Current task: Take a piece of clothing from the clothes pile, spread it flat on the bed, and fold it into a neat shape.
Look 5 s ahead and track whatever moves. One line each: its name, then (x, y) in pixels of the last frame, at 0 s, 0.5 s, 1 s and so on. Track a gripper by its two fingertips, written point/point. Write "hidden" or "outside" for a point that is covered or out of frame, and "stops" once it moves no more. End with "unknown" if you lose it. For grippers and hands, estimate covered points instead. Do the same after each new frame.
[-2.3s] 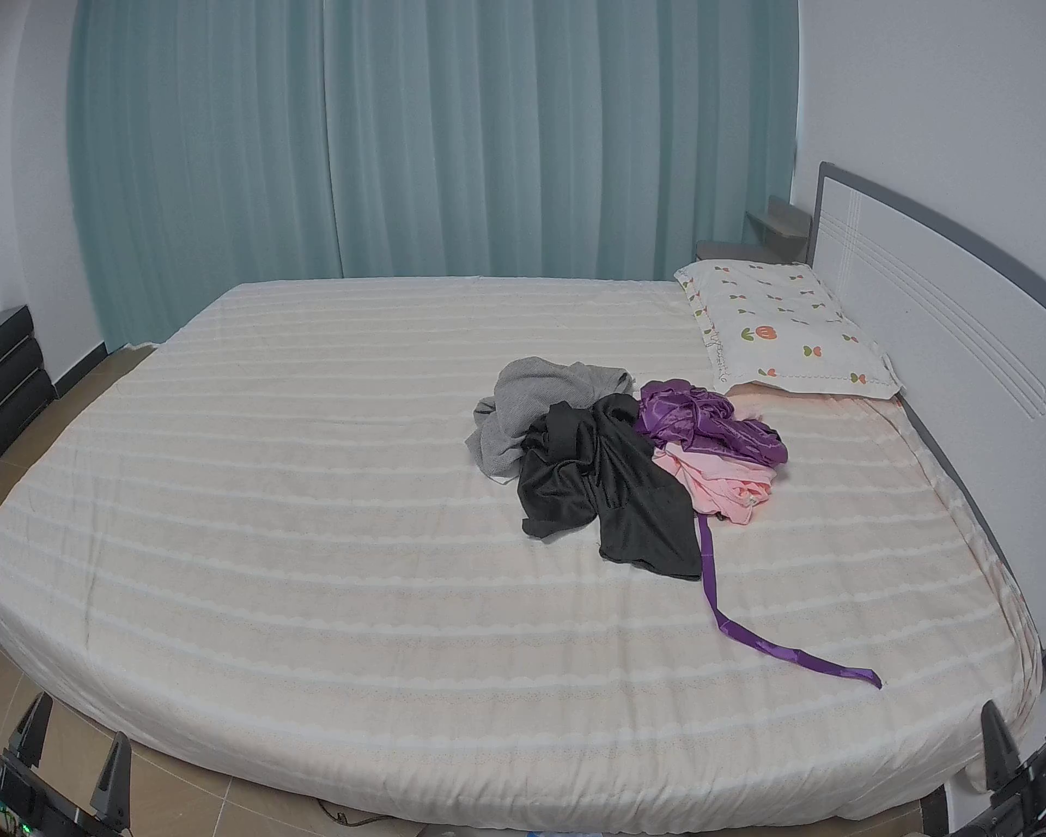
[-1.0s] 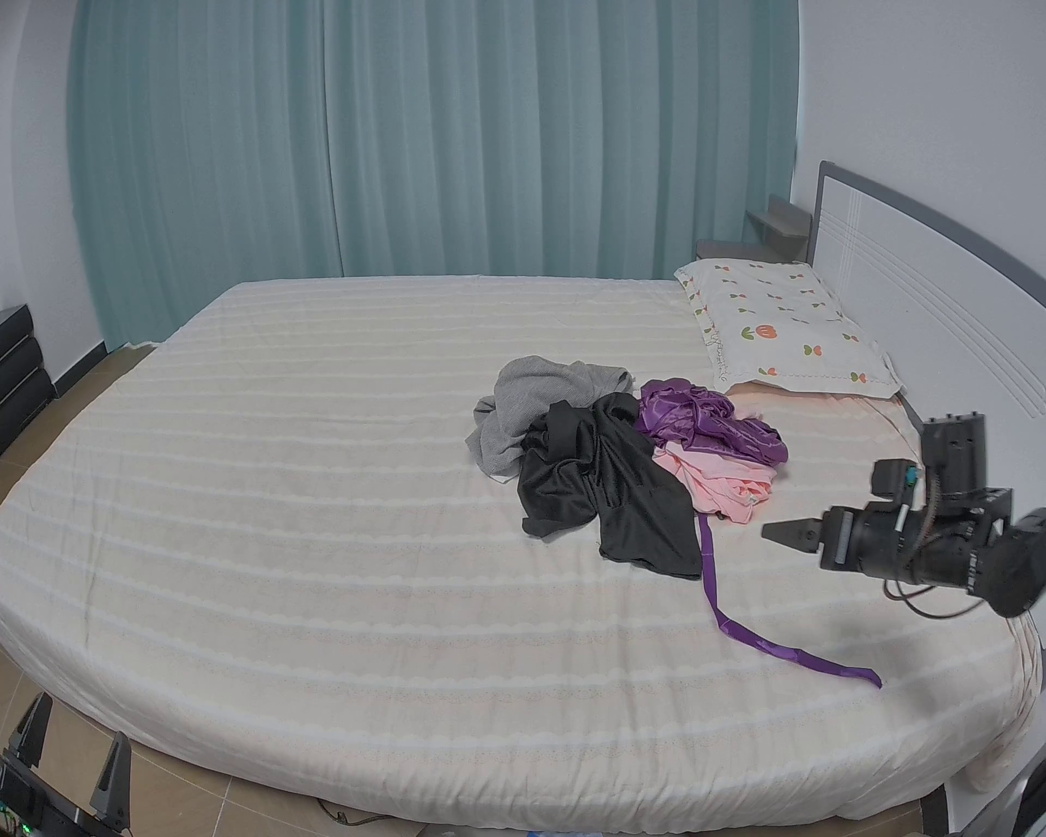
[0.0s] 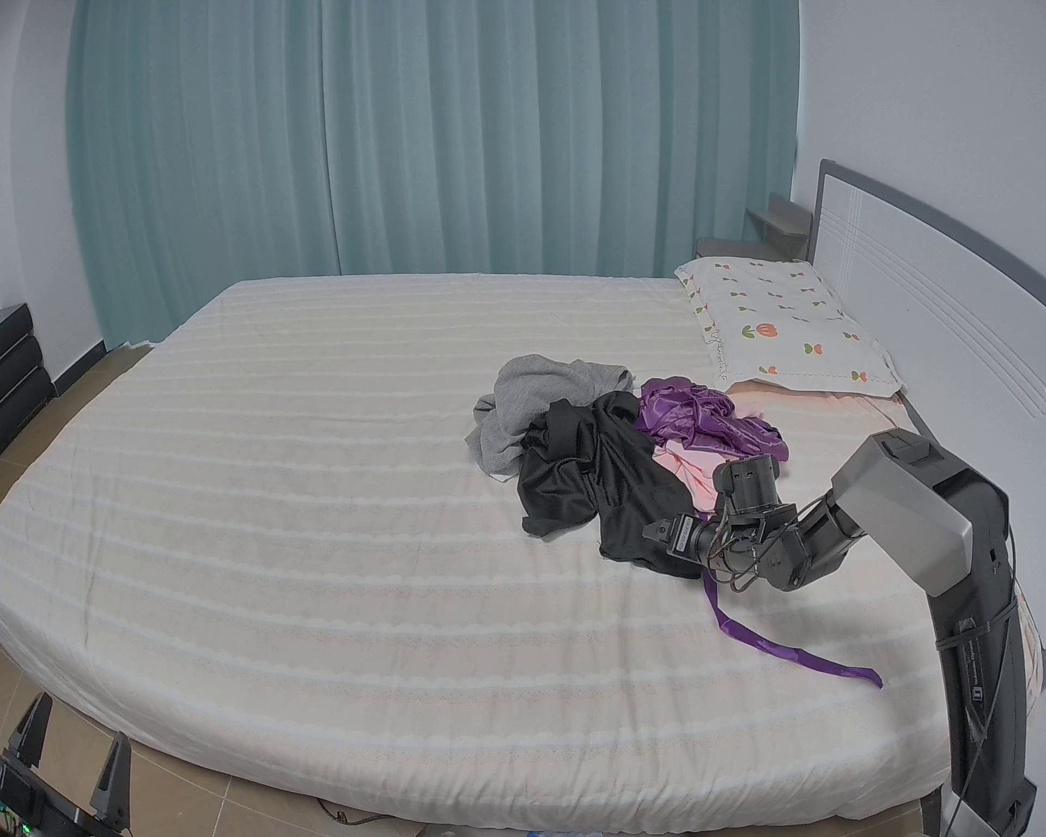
black T-shirt: (606, 486) (606, 486) (606, 484) (602, 483) (615, 484) (656, 491) (684, 496) (694, 498) (693, 496) (692, 494) (696, 487)
robot's left gripper: (50, 697)/(123, 736) (50, 697)/(123, 736) (50, 697)/(123, 736) (50, 697)/(123, 736) (50, 697)/(123, 736) (55, 698)/(129, 741) (42, 680)/(117, 735) (116, 643)/(184, 703) (244, 620)/(313, 656) (421, 608)/(497, 632) (516, 602)/(589, 622)
robot's right gripper: (649, 533)/(704, 553) (632, 546)/(687, 563) (653, 555)/(657, 556) (660, 543)/(664, 545) (684, 461)/(688, 464) (767, 373)/(769, 377) (799, 343)/(800, 348) (798, 354)/(799, 358) (785, 350)/(786, 354) (784, 337)/(786, 341) (789, 316)/(791, 320)

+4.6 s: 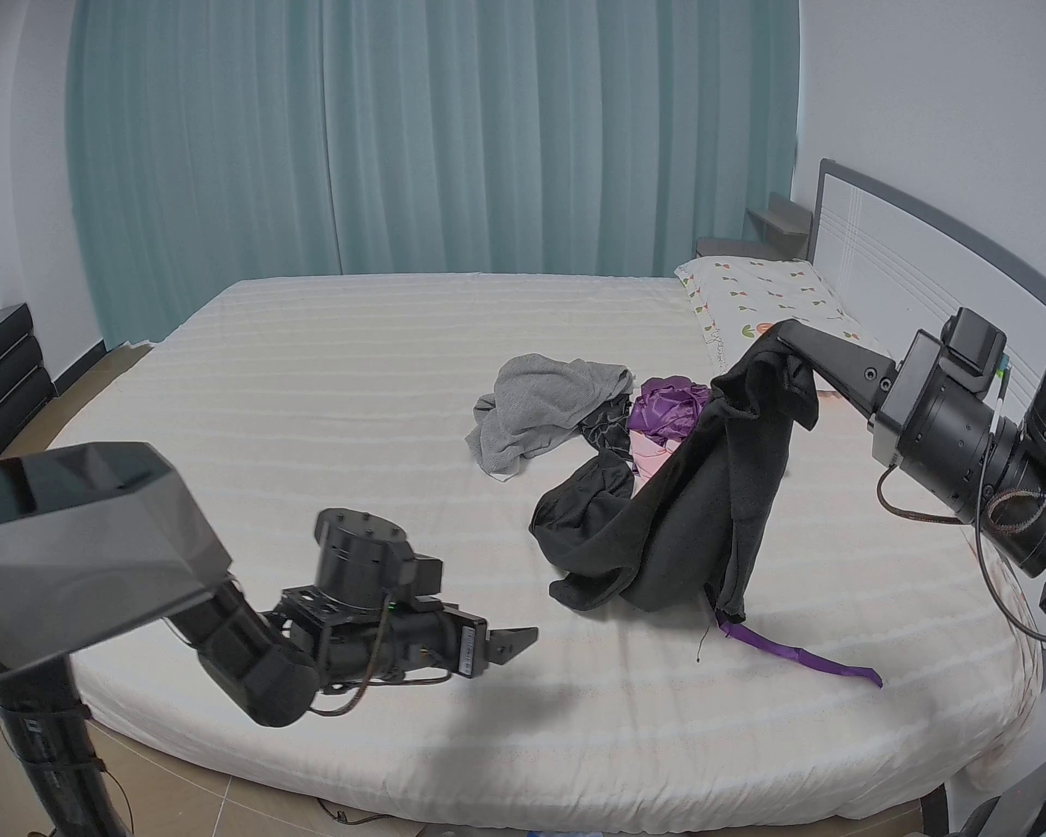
black T-shirt: (691, 494) (697, 486) (698, 481) (690, 476) (656, 471) (625, 475) (605, 510) (585, 545) (569, 567) (567, 559) (589, 550)
robot's left gripper: (454, 610)/(530, 632) (526, 596)/(598, 615) (562, 573)/(627, 573) (574, 566)/(578, 566) (506, 510)/(510, 509) (377, 345)/(381, 342) (394, 444)/(398, 441) (402, 522)/(406, 519) (402, 548)/(407, 545) (396, 543)/(400, 541) (385, 520)/(389, 517)
robot's right gripper: (786, 334)/(788, 338) (789, 315)/(791, 319) (792, 301)/(793, 306) (790, 301)/(792, 305) (791, 346)/(793, 350) (801, 276)/(804, 280) (738, 406)/(742, 409) (714, 449)/(717, 452) (698, 473)/(702, 476) (705, 462)/(708, 465) (717, 437)/(720, 441)

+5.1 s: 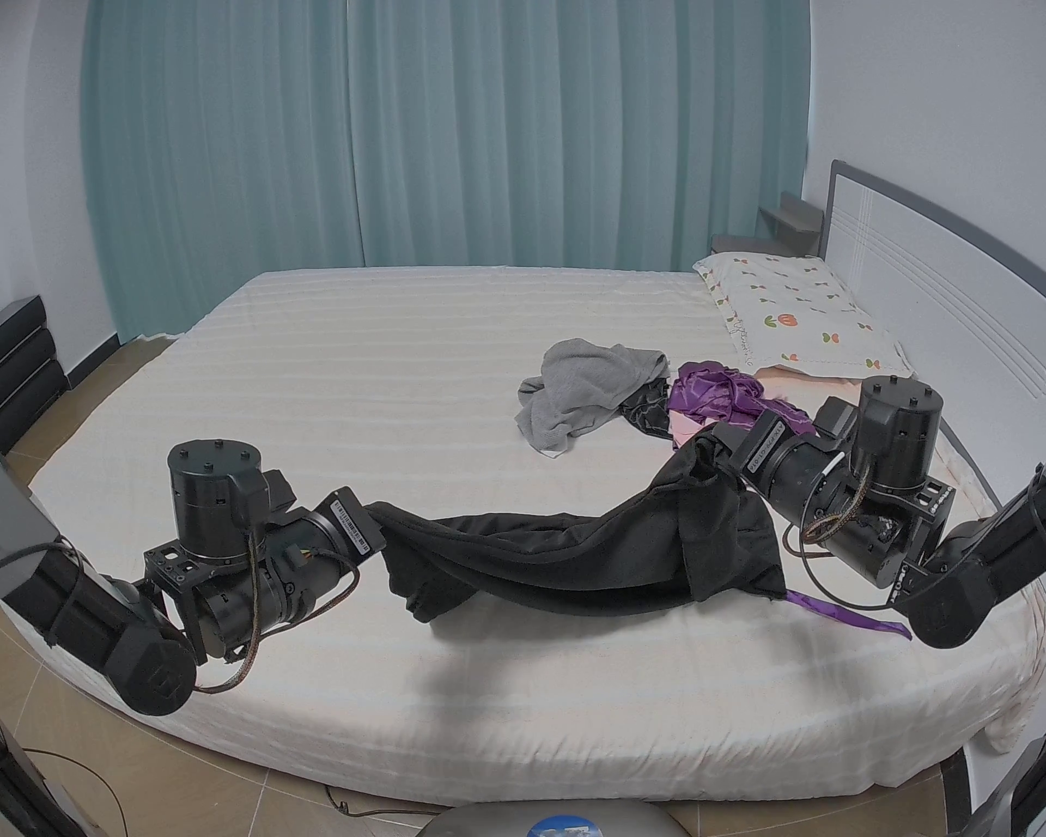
black T-shirt: (595, 548) (613, 534) (613, 532) (614, 536) (613, 548) (599, 553) (578, 534) (574, 516) (569, 498) (562, 521) (553, 573)
robot's left gripper: (384, 517)/(388, 514) (371, 497)/(375, 494) (360, 485)/(363, 481) (356, 481)/(360, 478) (349, 502)/(353, 499) (320, 524)/(324, 521) (261, 493)/(265, 490) (274, 346)/(278, 342) (345, 350)/(349, 347) (365, 376)/(368, 374) (394, 421)/(397, 418)
robot's right gripper: (720, 433)/(723, 436) (730, 412)/(734, 416) (731, 389)/(735, 393) (729, 392)/(733, 396) (744, 405)/(748, 408) (788, 438)/(790, 442) (880, 328)/(882, 332) (886, 165)/(888, 171) (802, 210)/(805, 215) (764, 264)/(767, 268) (735, 343)/(738, 346)

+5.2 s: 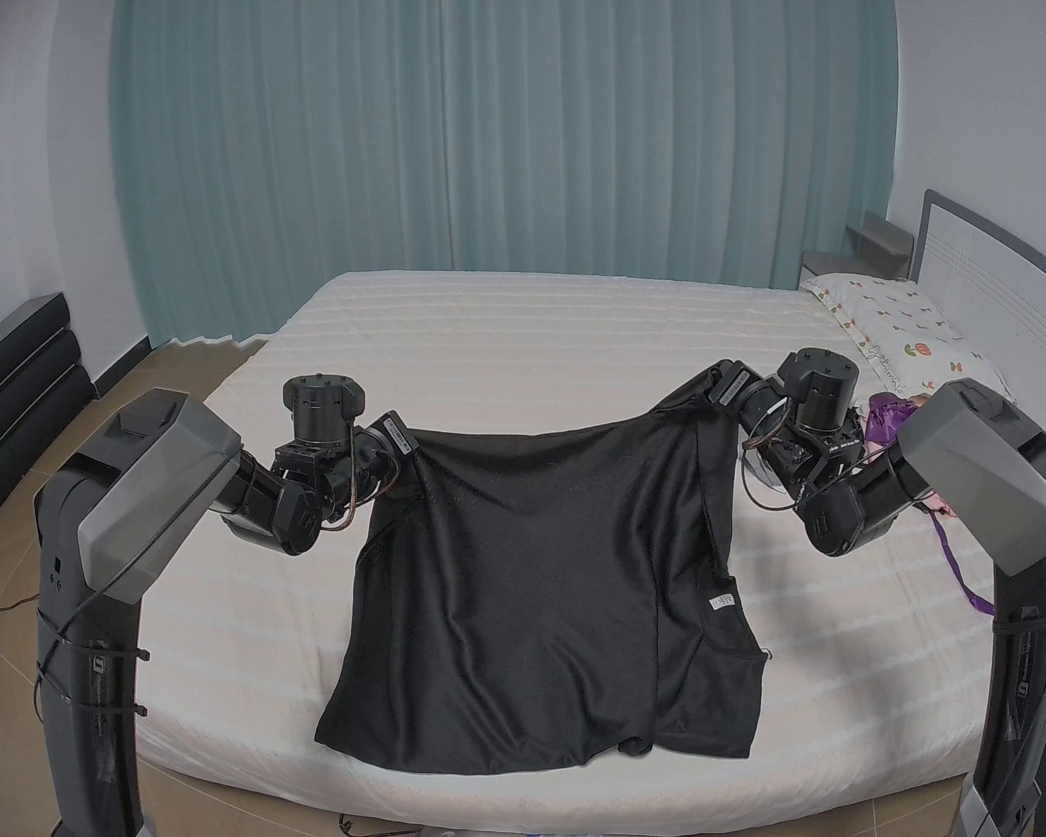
black T-shirt: (549, 593) (546, 606) (544, 619) stops
robot's left gripper: (399, 440)/(402, 437) (394, 493)/(442, 460) (366, 495)/(416, 458) (359, 516)/(408, 478) (345, 496)/(385, 448) (339, 544)/(378, 493) (338, 562)/(369, 506) (338, 566)/(369, 511) (338, 567)/(370, 512) (337, 573)/(368, 518) (329, 608)/(366, 554)
robot's right gripper: (727, 371)/(731, 373) (688, 429)/(730, 453) (698, 443)/(748, 472) (696, 502)/(746, 527) (687, 511)/(738, 535) (682, 529)/(734, 551) (703, 555)/(707, 556) (737, 519)/(740, 520) (751, 503)/(772, 515) (750, 524)/(795, 554) (780, 557)/(824, 587)

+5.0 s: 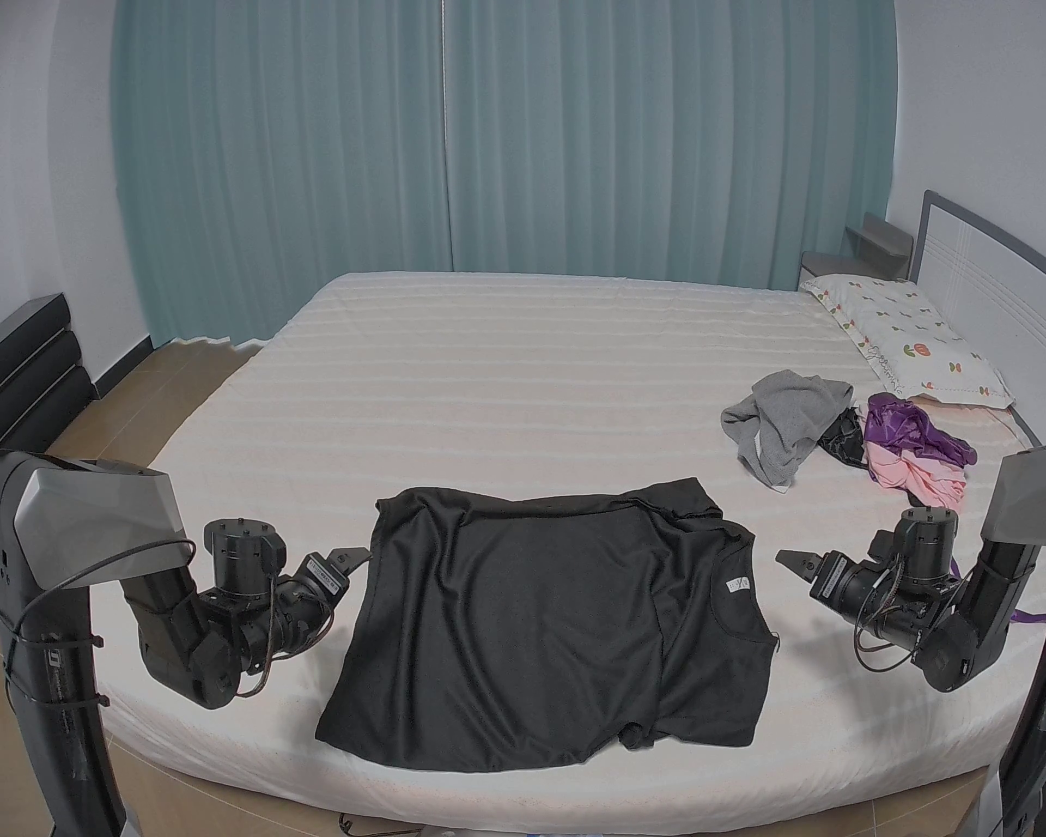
black T-shirt: (547, 624) (548, 605) (549, 585) (549, 569) (547, 569) (545, 568) (543, 563) (542, 559) (541, 552) (540, 547) (540, 541)
robot's left gripper: (329, 608)/(366, 554) (313, 660)/(353, 608) (322, 681)/(374, 639) (326, 670)/(383, 636) (342, 657)/(345, 655) (323, 647)/(326, 645) (311, 634)/(315, 631) (308, 616)/(311, 613) (296, 589)/(299, 586) (286, 575)/(288, 573) (289, 586)/(291, 583)
robot's right gripper: (780, 557)/(824, 587) (768, 573)/(815, 602) (761, 580)/(809, 607) (758, 583)/(805, 610) (748, 598)/(797, 623) (724, 616)/(774, 637) (697, 626)/(745, 644) (730, 590)/(733, 592) (728, 522)/(731, 523) (713, 497)/(715, 498) (690, 498)/(736, 526)

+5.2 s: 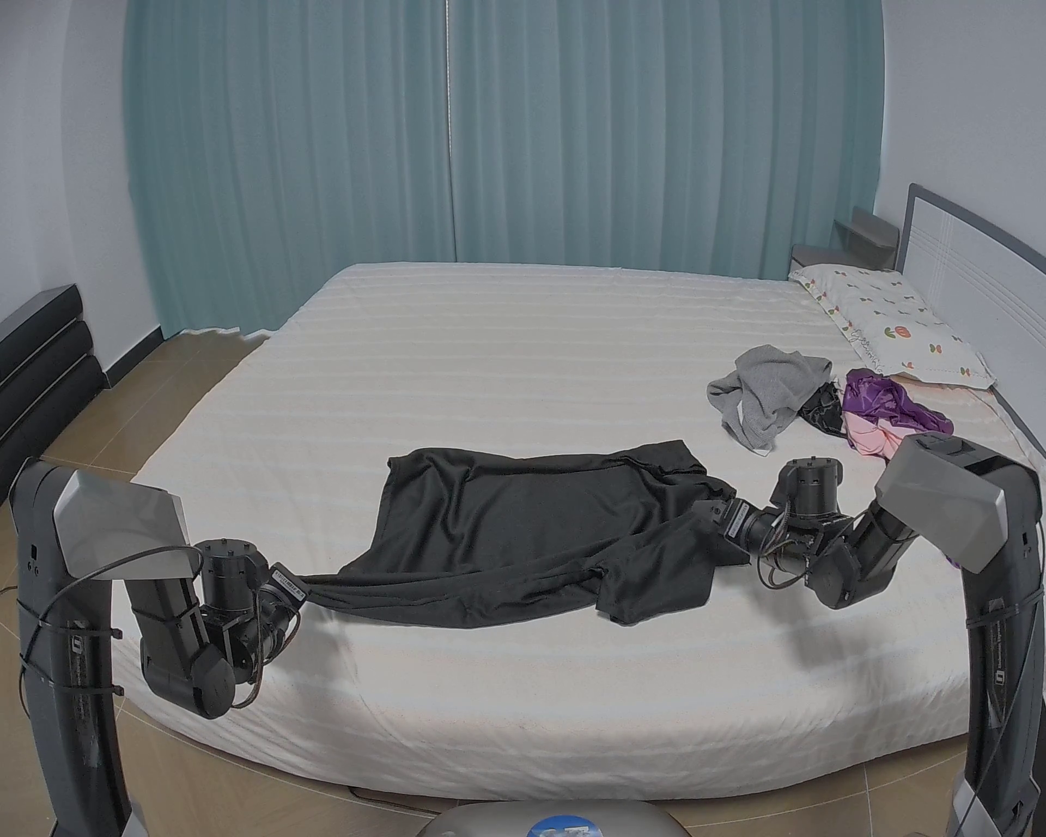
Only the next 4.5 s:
black T-shirt: (539, 539) (541, 541) (541, 541) (541, 543) (547, 562) (557, 578) (559, 588) stops
robot's left gripper: (290, 588)/(292, 586) (289, 593)/(291, 591) (292, 593)/(294, 591) (291, 602)/(293, 599) (303, 633)/(306, 631) (300, 667)/(304, 665) (292, 683)/(296, 682) (299, 697)/(303, 696) (279, 702)/(341, 687) (277, 691)/(341, 670)
robot's right gripper: (696, 509)/(742, 537) (681, 574)/(731, 596) (667, 577)/(713, 595) (706, 596)/(708, 597) (769, 642)/(772, 643) (809, 690)/(812, 691) (805, 713)/(808, 713) (785, 701)/(793, 702) (770, 675)/(819, 684) (768, 665)/(797, 672)

